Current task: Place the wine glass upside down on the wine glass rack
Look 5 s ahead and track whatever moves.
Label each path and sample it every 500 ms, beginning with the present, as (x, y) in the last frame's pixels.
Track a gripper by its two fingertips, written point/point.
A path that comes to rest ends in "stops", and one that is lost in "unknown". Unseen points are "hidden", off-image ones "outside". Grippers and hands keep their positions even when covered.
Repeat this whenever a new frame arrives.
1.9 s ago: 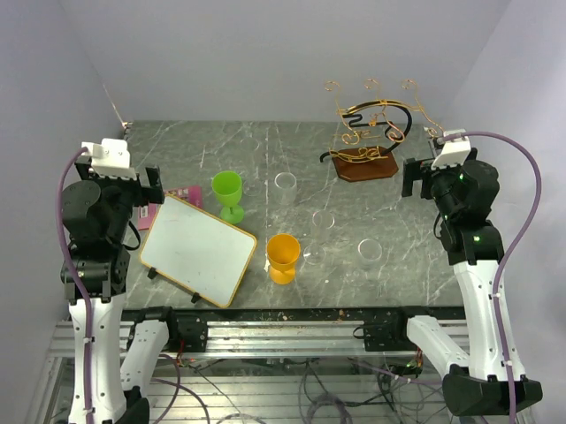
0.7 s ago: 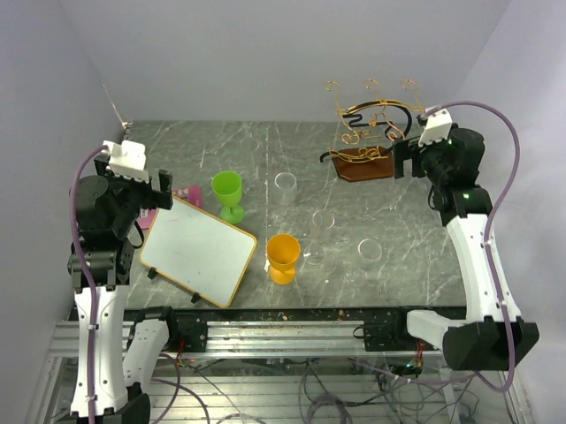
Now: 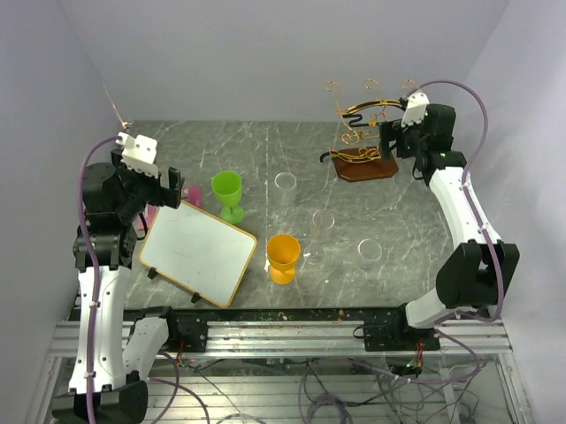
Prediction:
green plastic wine glass: (228, 194) (228, 194) (228, 194) (228, 194) (228, 194) (228, 194) (228, 194) (228, 194) (228, 194) (225, 189) (234, 160)
gold wire rack with wooden base: (373, 139) (373, 139) (373, 140) (372, 144) (369, 151) (369, 158) stops
robot's left gripper: (148, 166)/(182, 178) (156, 167)/(188, 181) (159, 167)/(190, 182) (163, 168)/(193, 183) (164, 170)/(194, 184) (164, 170)/(193, 184) (174, 174)/(202, 188) (201, 167)/(222, 180) (214, 177)/(223, 183) (219, 176)/(219, 176) (204, 139)/(204, 139)
robot's right gripper: (380, 145)/(411, 137) (382, 135)/(400, 130) (382, 134)/(397, 131) (380, 139)/(395, 136) (379, 146)/(394, 142) (379, 156)/(394, 152) (378, 158)/(394, 154) (374, 157)/(403, 148) (380, 156)/(410, 145) (377, 157)/(406, 147) (389, 151)/(417, 139)

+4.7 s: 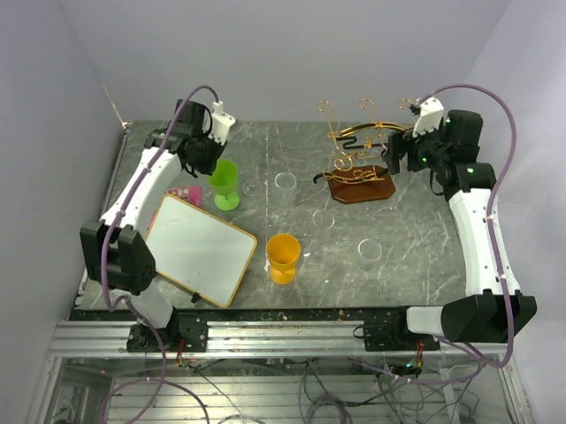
green plastic wine glass: (224, 182) (239, 150) (255, 117) (262, 104) (263, 106) (266, 111) (289, 108) (350, 83) (404, 71) (415, 67) (402, 81)
robot's left gripper: (216, 168)/(216, 168) (202, 126)/(202, 126) (227, 96)/(227, 96) (242, 92)/(242, 92) (242, 95)/(242, 95) (243, 98)/(243, 98) (233, 99)/(253, 114) (209, 104)/(237, 127) (207, 116)/(234, 140) (208, 118)/(235, 143) (209, 122)/(235, 146)
robot's right gripper: (384, 157)/(414, 147) (384, 145)/(411, 131) (335, 138)/(355, 117) (297, 129)/(309, 116) (299, 117)/(303, 113) (299, 112)/(300, 111) (315, 107)/(316, 106) (392, 81)/(394, 80) (444, 68)/(446, 68) (441, 62)/(443, 61) (425, 73)/(426, 72)

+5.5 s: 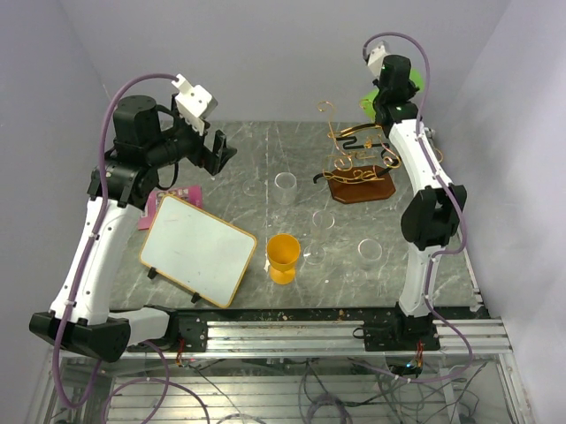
green plastic wine glass: (389, 97) (384, 111) (387, 117) (390, 121) (393, 119) (395, 116) (395, 113) (390, 111) (386, 116) stops
robot's right gripper: (412, 84)/(413, 84) (405, 97)/(406, 96) (406, 103)/(407, 102) (415, 106)/(416, 105) (422, 103)/(423, 102) (420, 100)/(421, 100) (417, 97)/(419, 96) (413, 96)/(414, 96) (407, 101)/(408, 100) stops

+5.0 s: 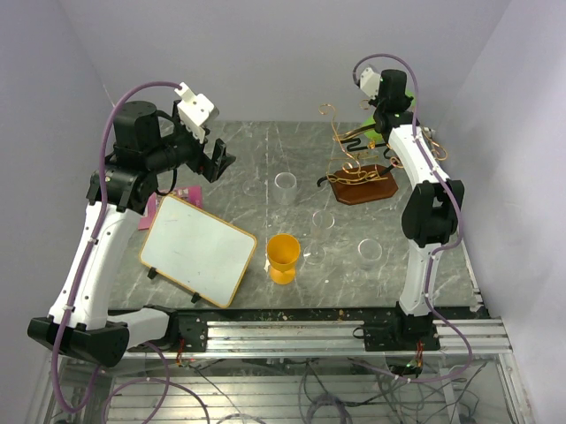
green plastic wine glass: (386, 119) (386, 121) (387, 123) (388, 123) (394, 123) (400, 124) (401, 125) stops
robot's left gripper: (211, 132)/(235, 157) (211, 132)/(235, 157) (211, 134)/(235, 159) (211, 134)/(235, 159) (212, 135)/(236, 160) (211, 136)/(235, 161) (211, 136)/(235, 161) (211, 136)/(235, 161) (211, 140)/(236, 161) (256, 183)/(271, 207) (276, 221)/(282, 241)
robot's right gripper: (404, 100)/(404, 99) (403, 99)/(404, 98) (403, 103)/(404, 101) (404, 106)/(406, 104) (402, 110)/(406, 106) (402, 111)/(409, 105) (407, 103)/(413, 99) (405, 96)/(412, 92) (404, 97)/(415, 92) (395, 126)/(424, 113) (398, 143)/(426, 129)

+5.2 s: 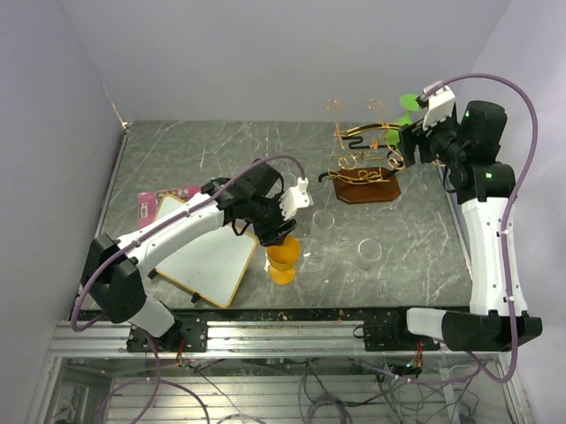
orange plastic wine glass: (283, 257) (280, 261) (273, 258) (267, 227) (265, 169) (266, 118) (264, 112) (265, 115) (269, 116) (286, 110) (348, 95)
robot's left gripper: (278, 228)/(283, 244) (279, 241)/(279, 241) (278, 246)/(278, 246) (251, 204)/(251, 204) (247, 146)/(247, 146) (246, 101)/(246, 101) (245, 98)/(245, 98) (248, 100)/(248, 100) (252, 102)/(252, 102) (243, 97)/(259, 115) (231, 112)/(254, 140)
robot's right gripper: (398, 144)/(426, 129) (397, 146)/(424, 132) (403, 149)/(428, 135) (410, 149)/(433, 135) (375, 148)/(390, 135) (325, 143)/(335, 130) (304, 126)/(312, 120) (302, 118)/(306, 117) (298, 119)/(299, 119) (316, 109)/(317, 109) (391, 88)/(392, 88)

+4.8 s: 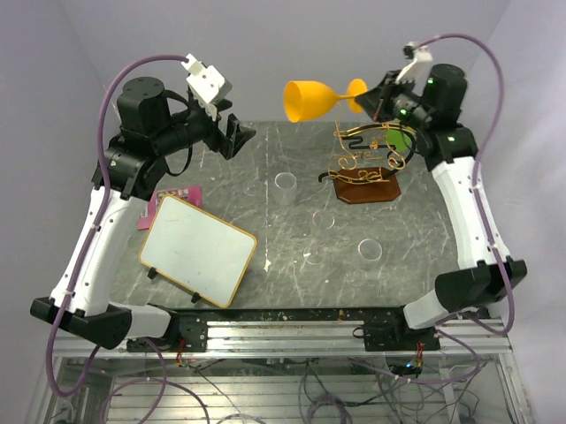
orange plastic wine glass: (319, 100) (403, 92) (468, 134) (448, 187) (421, 183) (415, 179) (416, 172) (419, 169) (423, 170) (427, 173) (430, 177)
robot's left gripper: (233, 105)/(256, 131) (225, 125)/(249, 153) (219, 132)/(243, 160) (219, 134)/(243, 161) (219, 135)/(242, 163) stops
robot's right gripper: (357, 98)/(358, 97) (453, 89)/(455, 89) (520, 136)/(523, 136) (482, 166)/(484, 166) (445, 156)/(446, 155) (434, 150)/(435, 149) (436, 143)/(436, 142) (437, 140)/(438, 139) (441, 142)/(442, 140) (445, 145)/(445, 143) (451, 150)/(452, 149)

